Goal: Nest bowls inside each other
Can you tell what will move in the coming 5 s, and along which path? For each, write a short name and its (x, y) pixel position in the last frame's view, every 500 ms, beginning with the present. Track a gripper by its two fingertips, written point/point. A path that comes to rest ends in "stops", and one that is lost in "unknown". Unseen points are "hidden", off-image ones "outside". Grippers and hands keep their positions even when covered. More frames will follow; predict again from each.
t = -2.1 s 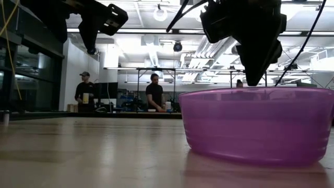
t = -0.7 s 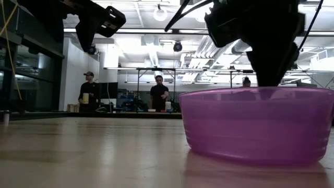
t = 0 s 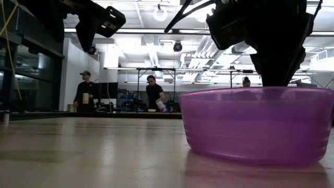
purple translucent bowl: (258, 126) (262, 127) (269, 107) (276, 87) (286, 41) (323, 43) hidden hidden hidden hidden hidden
robot's left gripper: (86, 50)/(60, 41) (86, 50)/(60, 41) (86, 50)/(60, 41) (86, 50)/(60, 41) (87, 49)/(62, 40) (92, 45)/(67, 36) (91, 46)/(67, 35) (92, 45)/(67, 35) (93, 44)/(69, 34) stops
robot's right gripper: (270, 96)/(272, 100) (270, 108)/(271, 113) (271, 111)/(271, 111) (264, 107)/(264, 107) (274, 46)/(274, 46) outside outside outside outside outside outside

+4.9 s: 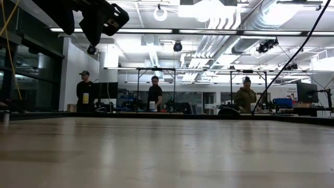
robot's left gripper: (94, 43)/(70, 33) (95, 43)/(71, 32) (94, 43)/(70, 33) (82, 52)/(58, 42) (65, 43)/(36, 33) (13, 75)/outside outside (9, 87)/outside (16, 114)/outside (13, 113)/outside (12, 111)/outside
robot's right gripper: outside outside outside (275, 39)/(275, 46) (247, 64)/(248, 66) (233, 60)/(233, 63) (224, 53)/(226, 57) (222, 38)/(224, 44) (223, 28)/(224, 35) stops

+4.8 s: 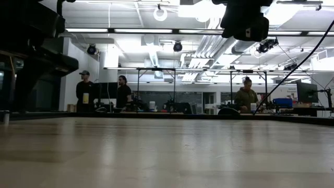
pink translucent bowl: hidden hidden hidden (3, 78) (28, 42) (71, 46) (105, 75) (122, 54) (134, 75) (150, 65) (165, 73)
robot's left gripper: (14, 111)/outside outside outside (5, 91)/(5, 91) (67, 60)/(66, 60) (95, 63)/(95, 63) (124, 77)/(124, 76) (139, 66)/(139, 66) (147, 79)/(147, 79) (166, 73)/(165, 73) (173, 79)/(173, 79)
robot's right gripper: (223, 28)/(224, 35) (223, 28)/(224, 35) (223, 29)/(224, 36) (231, 36)/(232, 43) (240, 25)/(239, 33) outside/(251, 11) outside outside outside (252, 4)/(246, 11) (232, 18)/(232, 24)

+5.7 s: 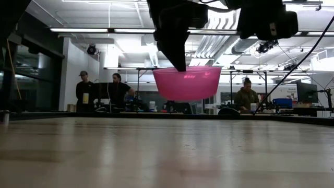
pink translucent bowl: (187, 83) (186, 88) (181, 74) (180, 65) (180, 68) (177, 73) (174, 72) (170, 57) (173, 60) (164, 80) (159, 91)
robot's left gripper: (183, 73)/(183, 73) (182, 79)/(182, 79) (180, 77)/(180, 77) (186, 67)/(186, 67) (185, 76)/(185, 76) (189, 68)/(189, 68) (181, 82)/(181, 82) (181, 69)/(181, 69) (191, 68)/(191, 68) (176, 79)/(176, 79) (160, 83)/(160, 83)
robot's right gripper: (239, 32)/(241, 37) (222, 13)/(224, 19) (236, 2)/(234, 9) (253, 28)/(249, 35) (247, 3)/(242, 11) (234, 14)/(230, 20) outside/(236, 1) outside (240, 15)/(233, 20) (265, 24)/(257, 29) (251, 43)/(250, 47)

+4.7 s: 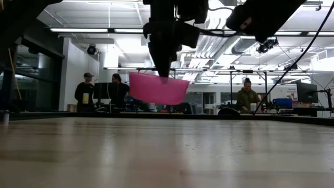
pink translucent bowl: (159, 89) (159, 92) (166, 84) (174, 73) (182, 62) (183, 61) (184, 60) (182, 57) (185, 46) (193, 25) (189, 26)
robot's left gripper: (166, 83)/(166, 83) (161, 81)/(161, 81) (165, 82)/(165, 82) (189, 46)/(189, 46) (172, 58)/(172, 58) (177, 54)/(177, 54) (176, 52)/(176, 52) (170, 53)/(170, 53) (174, 42)/(174, 42) (190, 30)/(190, 30) (188, 32)/(188, 32)
robot's right gripper: (266, 35)/(261, 40) (253, 45)/(253, 49) (259, 39)/(259, 44) (241, 14)/(242, 20) (220, 20)/(224, 25) (213, 20)/(217, 25) (217, 13)/(221, 18) outside/(235, 6) (239, 1)/(243, 8) outside outside

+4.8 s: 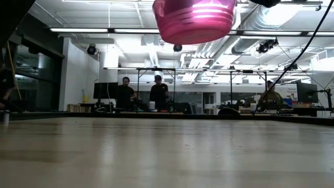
pink translucent bowl: (194, 15) (181, 42) (176, 35) (186, 51) (179, 50) (179, 49) (179, 49) (180, 49) (181, 50) (183, 49) (186, 52)
robot's left gripper: (190, 28)/(190, 28) (179, 50)/(179, 50) (181, 47)/(181, 47) (191, 52)/(191, 52) (187, 51)/(187, 51) (190, 51)/(190, 51) (191, 51)/(191, 51) (190, 52)/(190, 52) (190, 55)/(190, 55) stops
robot's right gripper: outside outside outside (245, 11)/(238, 12) (237, 17)/(231, 19) (238, 20)/(231, 21) (239, 32)/(233, 32) (238, 27)/(232, 27) (230, 19)/(224, 19) (221, 22)/(215, 22) (216, 24)/(211, 24)

